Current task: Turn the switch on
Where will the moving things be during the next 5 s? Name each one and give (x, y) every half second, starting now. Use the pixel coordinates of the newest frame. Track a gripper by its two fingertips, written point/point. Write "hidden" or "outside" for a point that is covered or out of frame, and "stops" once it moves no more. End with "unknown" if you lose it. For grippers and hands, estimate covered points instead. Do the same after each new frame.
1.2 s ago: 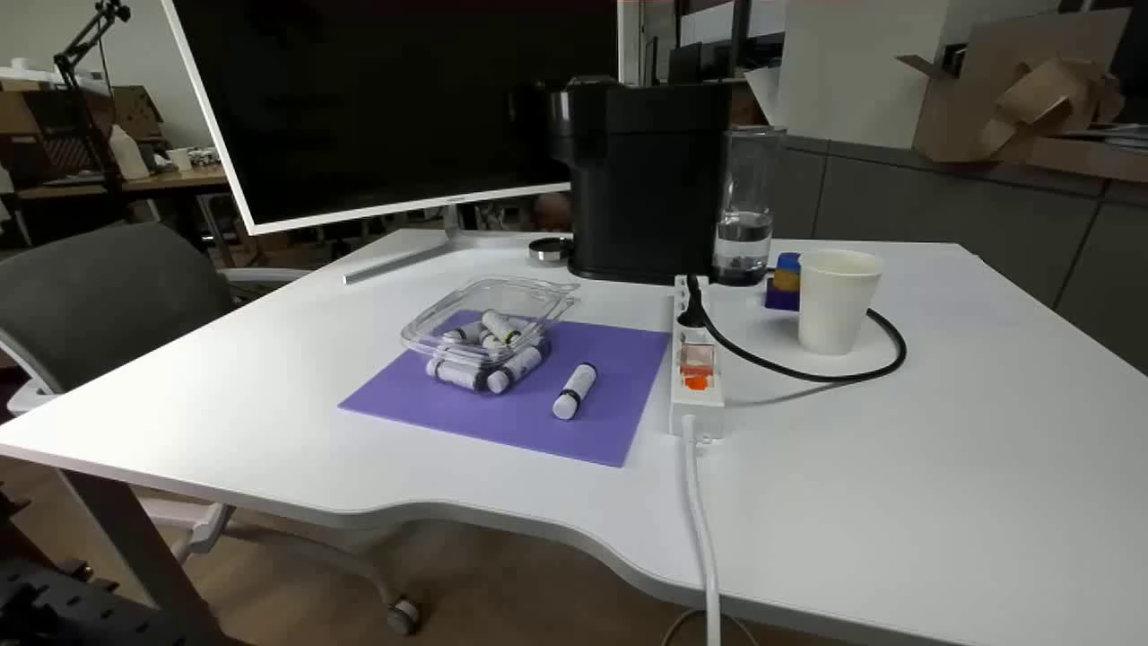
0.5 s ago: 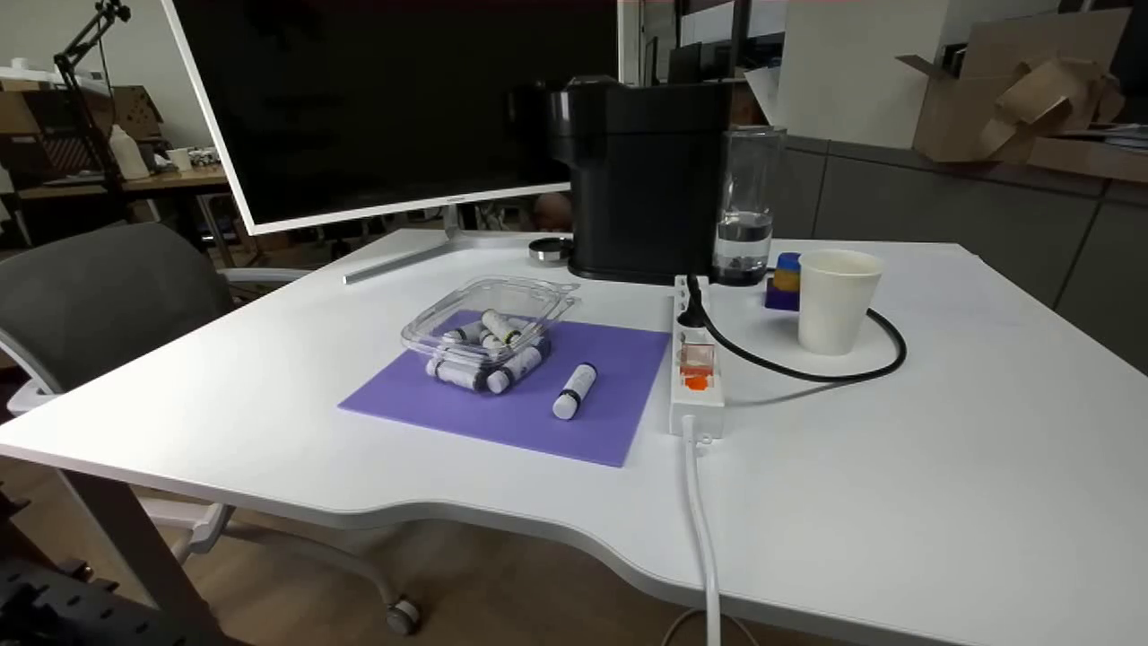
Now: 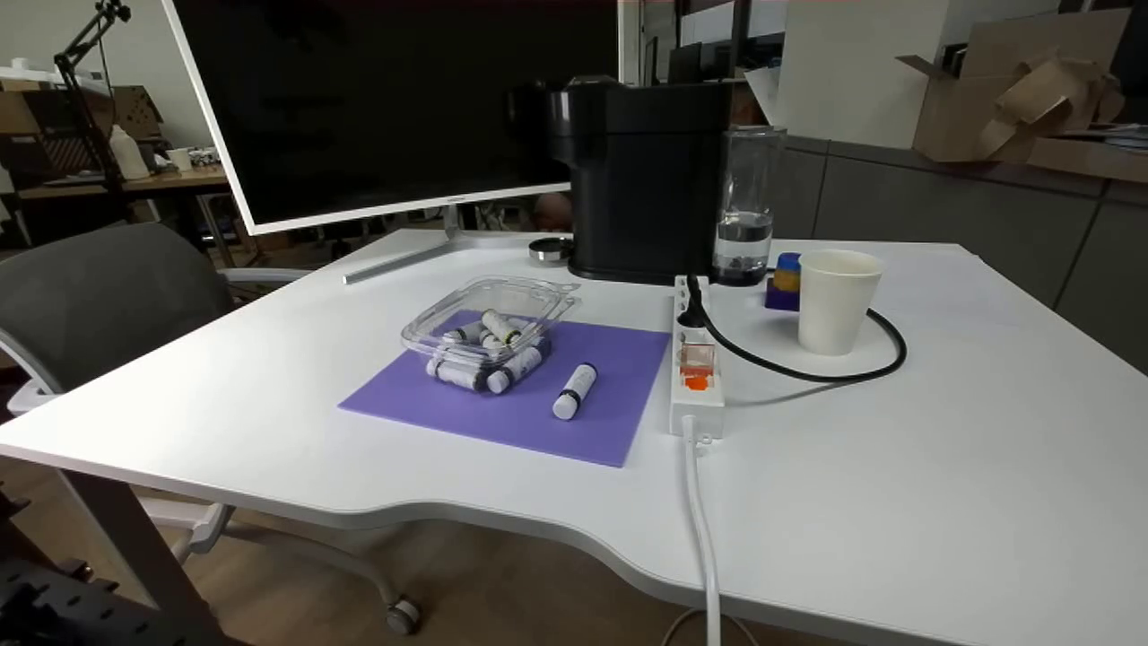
black robot gripper: outside outside (610, 170)/(632, 168) (652, 233)/(662, 233) (669, 248)/(678, 248) (691, 290)/(700, 290) (699, 323)/(708, 323) (705, 356)/(714, 356) (706, 374)/(715, 374) (703, 378)/(712, 378) (699, 383)/(708, 383)

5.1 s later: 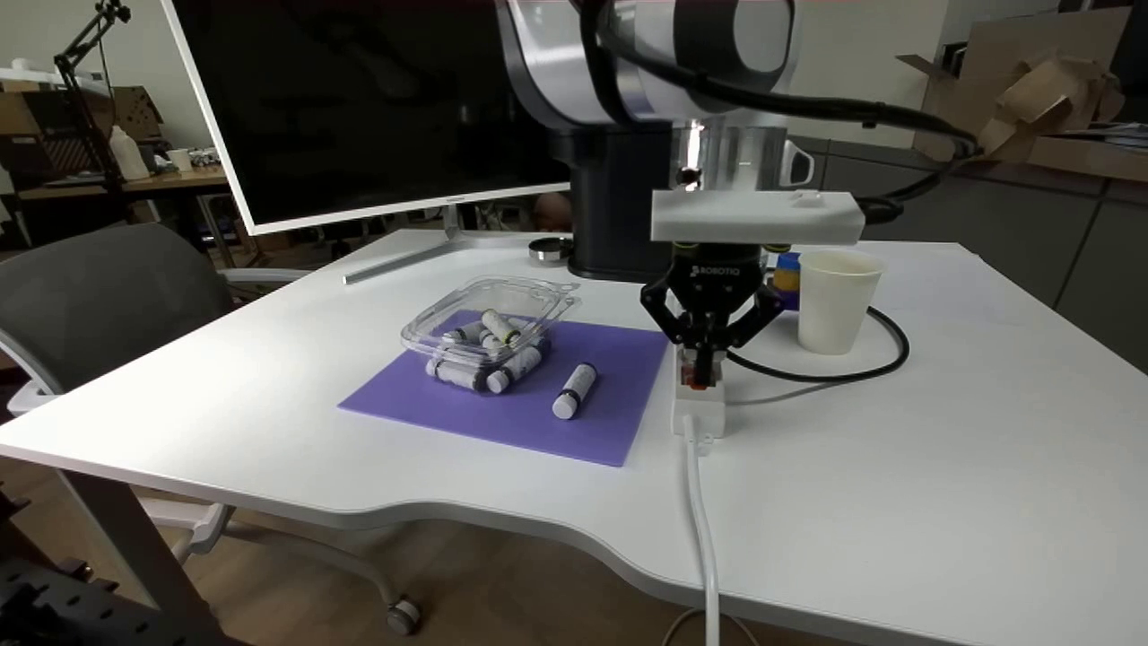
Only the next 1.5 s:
black robot gripper: (698, 384)/(707, 384) (692, 344)/(712, 345) (686, 303)/(716, 307) (680, 266)/(721, 271)

